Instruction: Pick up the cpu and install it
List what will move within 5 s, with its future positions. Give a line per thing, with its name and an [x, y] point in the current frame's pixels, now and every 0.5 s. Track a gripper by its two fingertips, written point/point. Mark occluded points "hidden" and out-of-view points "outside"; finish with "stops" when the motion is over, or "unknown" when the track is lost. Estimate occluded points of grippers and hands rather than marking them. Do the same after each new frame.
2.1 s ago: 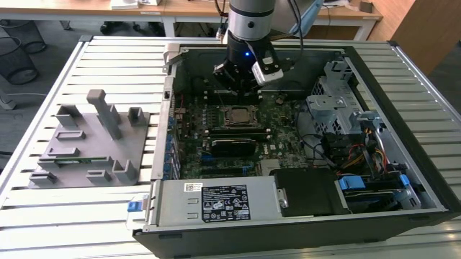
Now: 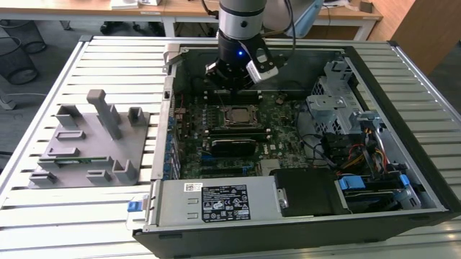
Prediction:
gripper: [233, 106]/[233, 106] [229, 107]/[229, 107] [225, 107]/[225, 107] [225, 107]/[225, 107] [225, 107]/[224, 107] [223, 107]/[223, 107] [222, 107]/[221, 107] [218, 107]/[218, 107] [216, 107]/[215, 107] stops

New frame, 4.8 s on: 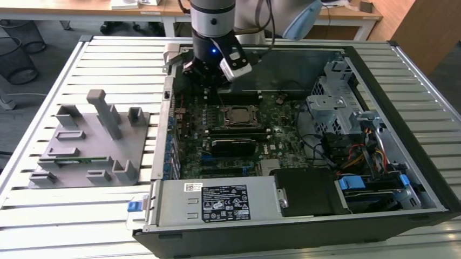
metal CPU socket lever: [221, 100] [221, 100] [221, 100] [221, 100] [221, 100] [222, 99] [224, 97] [230, 99] stops
gripper: [214, 105]/[213, 105] [212, 104]/[212, 104] [212, 102]/[212, 102] [211, 100]/[211, 100] [212, 99]/[211, 99] [214, 98]/[214, 99] [219, 98]/[219, 98] [222, 98]/[222, 98] [227, 98]/[226, 98] stops

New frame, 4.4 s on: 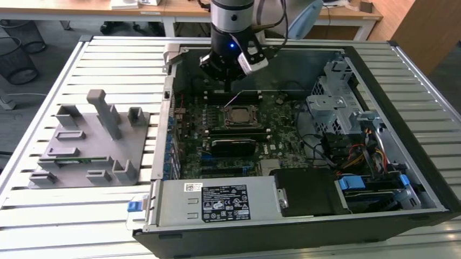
gripper: [227, 97]/[226, 97] [227, 97]/[226, 97] [227, 99]/[227, 99] [229, 99]/[229, 99] [233, 100]/[233, 100] [235, 100]/[235, 100] [236, 100]/[236, 100] [237, 101]/[237, 101] [239, 101]/[239, 101] stops

